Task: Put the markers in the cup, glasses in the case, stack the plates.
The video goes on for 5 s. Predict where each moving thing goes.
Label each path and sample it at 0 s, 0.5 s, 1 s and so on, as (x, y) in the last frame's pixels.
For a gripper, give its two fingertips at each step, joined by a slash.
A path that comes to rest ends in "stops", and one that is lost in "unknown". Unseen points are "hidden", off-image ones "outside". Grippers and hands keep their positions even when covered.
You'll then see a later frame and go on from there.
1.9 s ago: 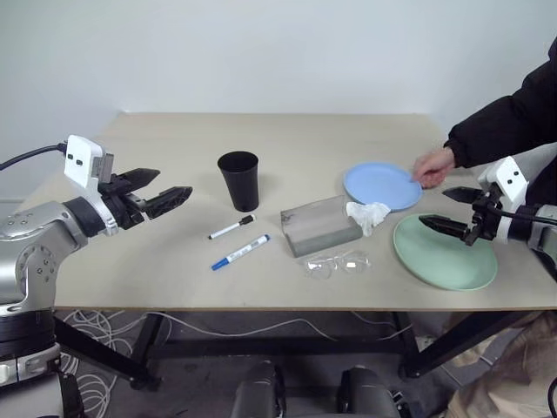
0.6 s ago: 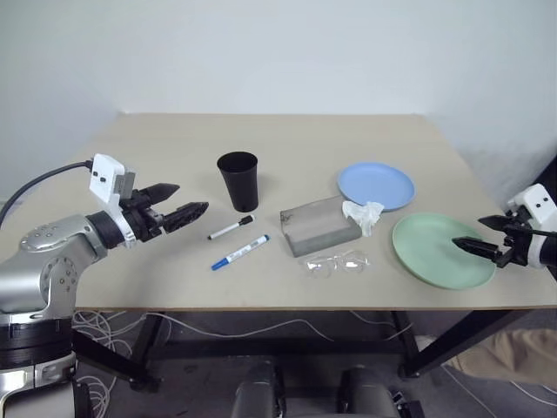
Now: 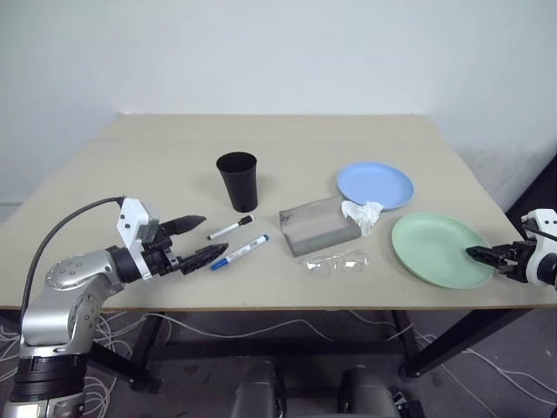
blue plate: (375, 186) (375, 186) (372, 186) (369, 186) (367, 186) (367, 186) (368, 186) (365, 186) stops
green plate: (443, 251) (433, 239) (429, 168) (404, 173) (380, 179) (366, 182) (368, 182) (365, 181) stops
crumpled white tissue: (362, 216) (362, 216) (359, 215) (357, 215) (355, 215) (354, 215) (355, 215) (352, 215) (347, 213) (345, 206) (345, 191)
gray glasses case: (319, 226) (319, 226) (316, 226) (314, 226) (312, 226) (312, 226) (312, 226) (310, 226) (303, 226) stops
right gripper: (470, 249)/(466, 252) (473, 233)/(469, 235) (469, 177)/(466, 180) (440, 169)/(436, 174) (412, 162)/(406, 168) (384, 173)/(379, 178) (371, 204)/(365, 209) (361, 218)/(355, 222) (346, 216)/(341, 220) (341, 209)/(336, 212) (346, 195)/(342, 198)

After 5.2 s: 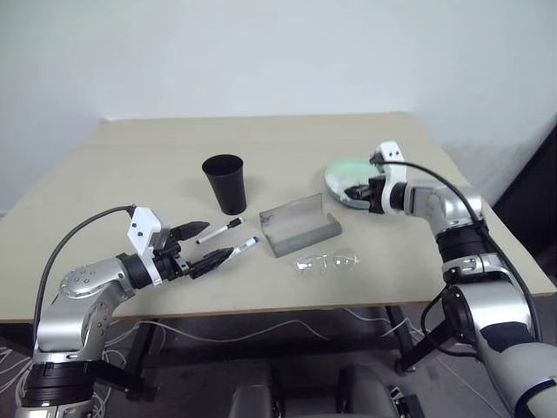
blue plate: (363, 185) (364, 186) (367, 186) (370, 187) (372, 187) stops
crumpled white tissue: (345, 185) (376, 168) (390, 192) (393, 192) stops
clear glasses: (326, 262) (327, 262) (331, 263) (332, 263) (334, 263) (334, 263) (334, 263) (334, 262) (336, 260) (342, 243) (325, 233)
left gripper: (211, 224)/(234, 249) (215, 221)/(238, 246) (222, 218)/(245, 245) (289, 199)/(300, 239) (313, 213)/(322, 247) (324, 229)/(332, 254) (335, 245)/(342, 261) (336, 249)/(339, 256) (336, 249)/(338, 254) (348, 226)/(350, 231) (323, 214)/(325, 219)
right gripper: (348, 189)/(344, 192) (381, 165)/(374, 171) (416, 149)/(387, 165) (420, 165)/(400, 191) (419, 177)/(401, 204) (419, 191)/(403, 219) (419, 205)/(406, 234) (418, 203)/(404, 233) (416, 201)/(402, 231) (415, 199)/(400, 229) (410, 198)/(397, 228)

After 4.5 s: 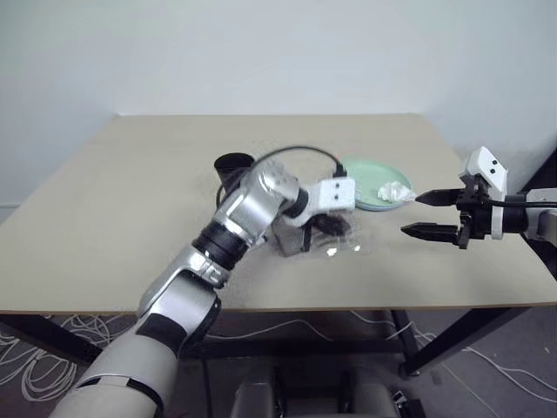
clear glasses: (342, 243) (325, 233) (312, 226) stops
left gripper: (348, 226)/(350, 231) (323, 214)/(325, 219) (306, 198)/(308, 203) (310, 174)/(312, 179) (301, 185)/(303, 189) (310, 207)/(312, 212) (312, 214)/(314, 219) (302, 196)/(304, 200) (301, 194)/(303, 198) (297, 197)/(299, 200) (302, 213)/(304, 217)
right gripper: (415, 199)/(400, 229) (410, 198)/(397, 228) (406, 197)/(393, 227) (406, 197)/(393, 226) (406, 197)/(393, 226) stops

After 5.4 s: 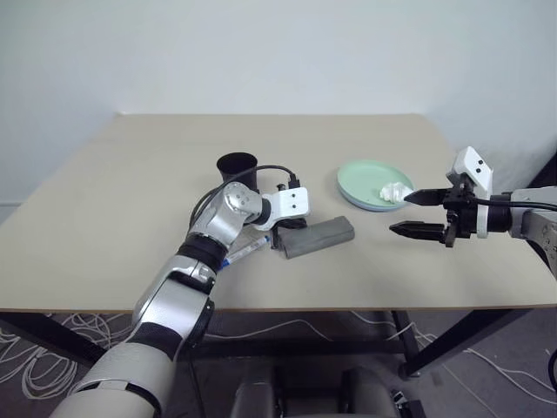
blue-capped marker: (240, 253) (238, 254) (240, 253) (241, 253) (243, 253) (278, 171) (237, 119) (254, 146) hidden (241, 183) (242, 184)
left gripper: (305, 222)/(307, 226) (288, 201)/(293, 219) (251, 223)/(263, 244) (249, 229)/(261, 257) (257, 247)/(259, 253) (289, 159)/(292, 163) (237, 102)/(244, 104) (256, 129)/(262, 132) (250, 143)/(272, 156) (252, 185)/(265, 206) (233, 212)/(246, 231)
right gripper: (403, 199)/(389, 227) (401, 200)/(387, 228) (396, 201)/(382, 230) (392, 204)/(378, 232) (390, 206)/(377, 233) (390, 207)/(377, 235) (389, 203)/(375, 231) (388, 204)/(374, 232) (386, 205)/(373, 233) stops

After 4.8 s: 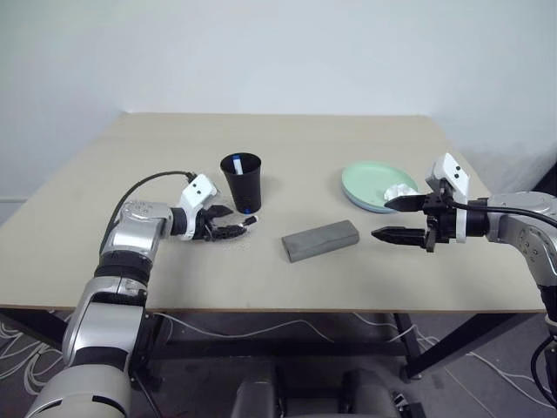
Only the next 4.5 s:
black-capped marker: (235, 227) (234, 228) (234, 228) (234, 229) (237, 231) (239, 193) (240, 145) (241, 130) hidden hidden
left gripper: (233, 212)/(247, 230) (232, 213)/(245, 232) (230, 215)/(242, 234) (230, 219)/(241, 235) (235, 227)/(239, 234) (237, 191)/(241, 196) (239, 144)/(244, 147) (239, 129)/(248, 133) (233, 129)/(253, 138) (220, 117)/(246, 133)

